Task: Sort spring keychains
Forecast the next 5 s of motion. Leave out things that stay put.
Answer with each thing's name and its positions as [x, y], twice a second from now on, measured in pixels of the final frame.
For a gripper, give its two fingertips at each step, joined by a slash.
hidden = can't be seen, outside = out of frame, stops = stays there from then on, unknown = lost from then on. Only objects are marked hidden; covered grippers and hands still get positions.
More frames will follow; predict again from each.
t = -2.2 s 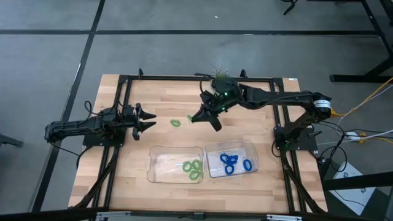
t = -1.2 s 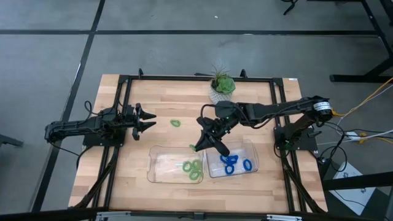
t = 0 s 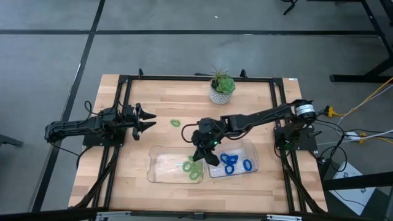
robot's right gripper: [193, 161]/[193, 161] [193, 162]/[193, 161] [193, 161]/[192, 159] [193, 161]/[192, 158] [187, 157]/[186, 154] [184, 143]/[183, 140] [177, 134]/[176, 131] [179, 130]/[179, 127] [179, 129]/[178, 126] [176, 128]/[175, 125] [178, 126]/[177, 123]

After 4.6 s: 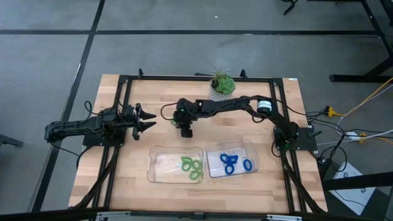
green spring keychain: [176, 123] [176, 125] [176, 124] [181, 120] [182, 113] [186, 107] [187, 114] [186, 135] [183, 155] [178, 174] [176, 173]
robot's right gripper: [176, 128]/[176, 125] [178, 126]/[178, 123] [180, 125]/[180, 125] [183, 122]/[183, 122] [184, 114]/[184, 114] [190, 105]/[190, 105] [191, 113]/[191, 112] [189, 132]/[189, 132] [190, 157]/[190, 157] [184, 176]/[184, 175] [179, 175]/[179, 173]

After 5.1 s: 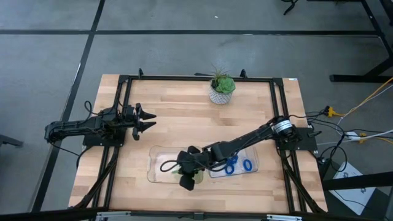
green spring keychain: [176, 171] hidden [187, 173] stops
robot's right gripper: [179, 173]/[179, 172] [179, 179]/[181, 173] [194, 171]/[194, 164] [233, 168]/[229, 160] [256, 151]/[253, 144] [252, 135]/[251, 129] [259, 146]/[256, 140] [257, 144]/[253, 138] [250, 142]/[248, 137] [247, 134]/[246, 129] [247, 135]/[246, 129]

